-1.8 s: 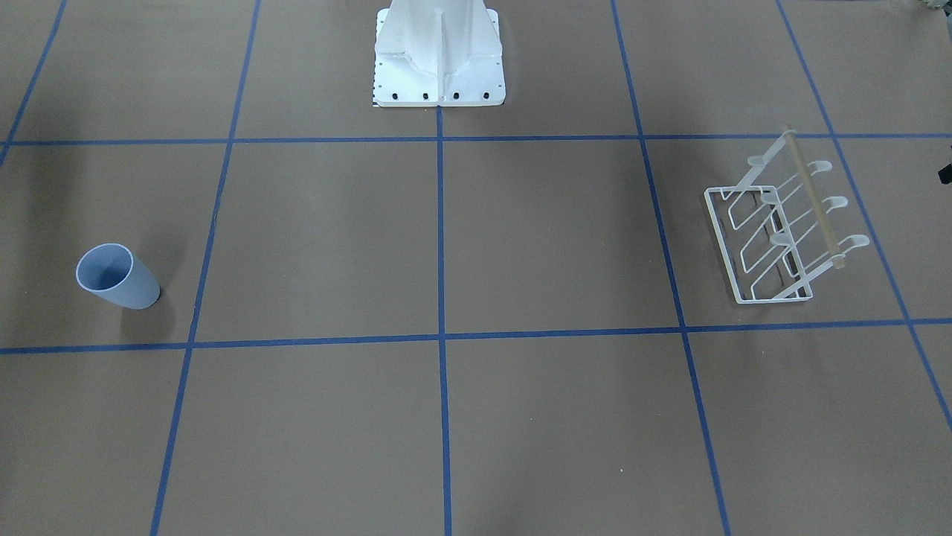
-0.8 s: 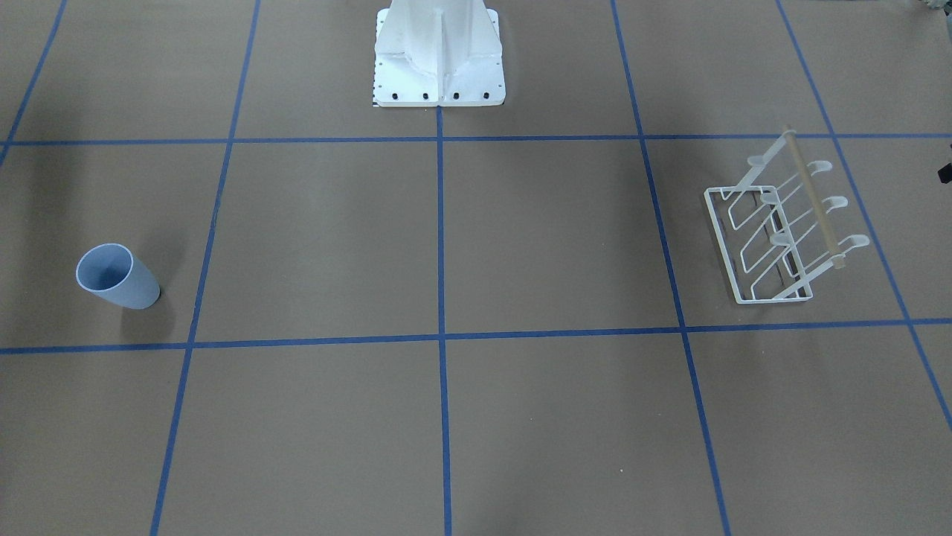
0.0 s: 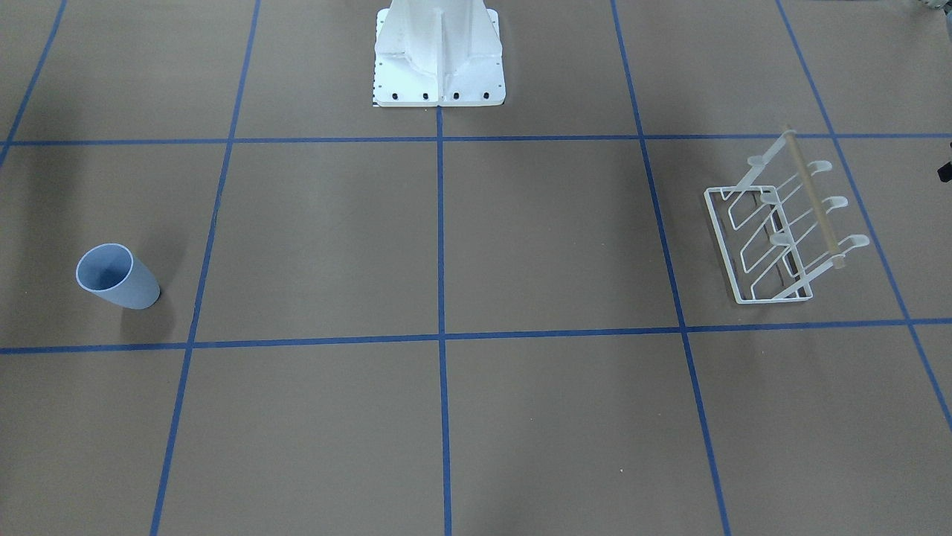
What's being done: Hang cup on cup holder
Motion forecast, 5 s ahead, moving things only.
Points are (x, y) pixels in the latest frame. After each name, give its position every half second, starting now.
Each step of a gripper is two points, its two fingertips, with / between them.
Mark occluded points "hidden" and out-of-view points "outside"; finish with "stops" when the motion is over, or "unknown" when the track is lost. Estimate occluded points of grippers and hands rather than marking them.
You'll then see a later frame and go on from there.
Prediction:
light blue cup: (119, 277) (119, 277) (119, 277) (119, 277) (119, 277) (119, 277) (121, 275) (128, 268) (147, 260) (195, 249) (247, 227)
robot's left gripper: outside/(945, 177) outside/(945, 177) outside/(945, 177) outside/(945, 177) outside/(945, 177) outside/(945, 177) outside/(945, 177) outside/(944, 178) outside/(938, 179) (925, 200)/(873, 188) (786, 203)/(743, 190)
robot's right gripper: outside outside (36, 243)/outside (81, 255)/(21, 270) (107, 267)/(49, 278) (113, 271)/(57, 281) (102, 276)/(82, 279) (101, 268)/(98, 269) (115, 258)/(112, 259) (168, 245)/(165, 246) (228, 223)/(226, 224)

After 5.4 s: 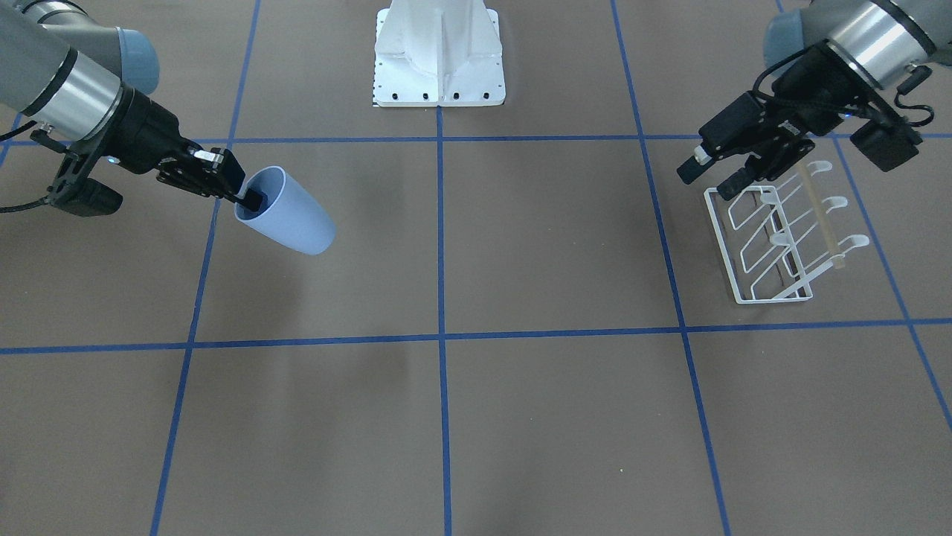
light blue cup: (286, 211) (306, 181) (332, 154) (368, 135) (395, 114) (414, 85) (422, 66) (427, 52) (431, 37) (435, 35) (439, 33)
robot's left gripper: (715, 194)/(678, 177) (622, 180)/(598, 163) (556, 173)/(532, 153) (524, 155)/(509, 133) (510, 140)/(505, 120) (495, 113)/(494, 91) (484, 93)/(484, 70) (478, 73)/(479, 48) (472, 63)/(472, 37) (468, 52)/(468, 25) (461, 46)/(462, 19)
robot's right gripper: (260, 204)/(258, 204) (277, 180)/(275, 180) (301, 148)/(299, 148) (340, 133)/(340, 133) (370, 119)/(370, 120) (389, 88)/(389, 89) (399, 70)/(399, 71) (402, 57)/(402, 58) (408, 48)/(408, 49) (410, 47)/(411, 49) (417, 43)/(417, 44)

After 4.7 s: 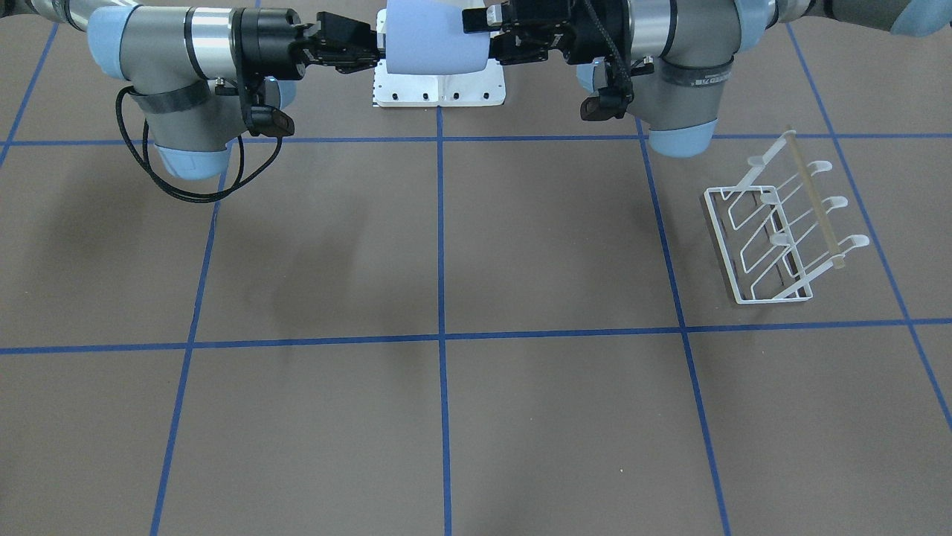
light blue cup: (436, 34) (440, 32) (444, 29) (476, 64) (534, 132) (656, 184) (788, 234) (831, 243) (848, 244) (817, 237) (810, 236)
robot's left gripper: (466, 49)/(466, 22) (459, 45)/(461, 19) (458, 38)/(459, 17) (467, 41)/(472, 19) (537, 126)/(534, 100) (712, 199)/(695, 176) (817, 228)/(785, 214) (884, 239)/(841, 237) (877, 226)/(831, 229) (846, 220)/(802, 224) (838, 218)/(795, 222)
robot's right gripper: (413, 46)/(413, 47) (418, 42)/(418, 44) (417, 40)/(418, 44) (365, 42)/(376, 77) (296, 115)/(306, 161) (228, 218)/(214, 257) (93, 271)/(53, 305) (23, 280)/outside outside outside outside

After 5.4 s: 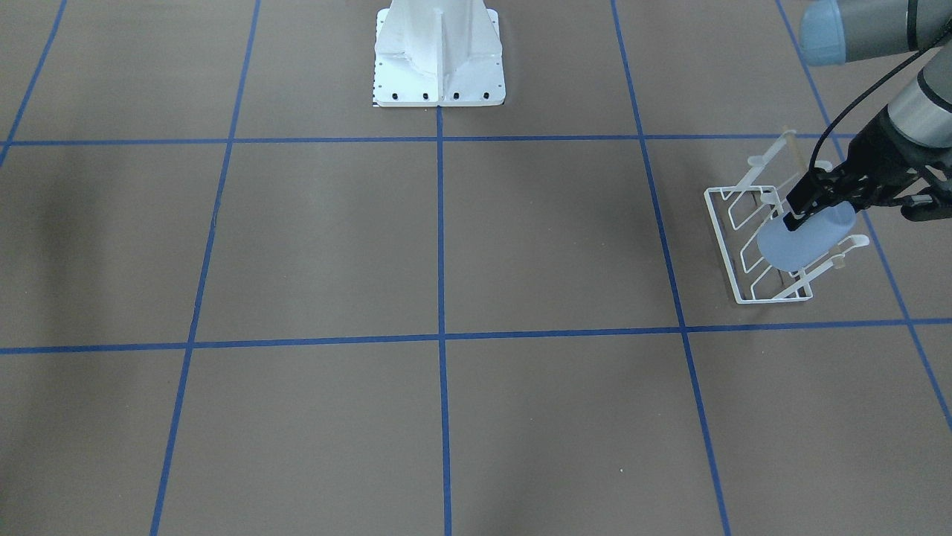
light blue cup: (805, 235) (793, 237) (782, 239) (770, 244) (757, 252) stops
robot's left gripper: (834, 220)/(791, 224) (824, 221)/(780, 225) (811, 224)/(768, 229) (804, 226)/(761, 231) (811, 222)/(756, 228) (834, 217)/(776, 216) outside/(926, 236) outside outside outside outside

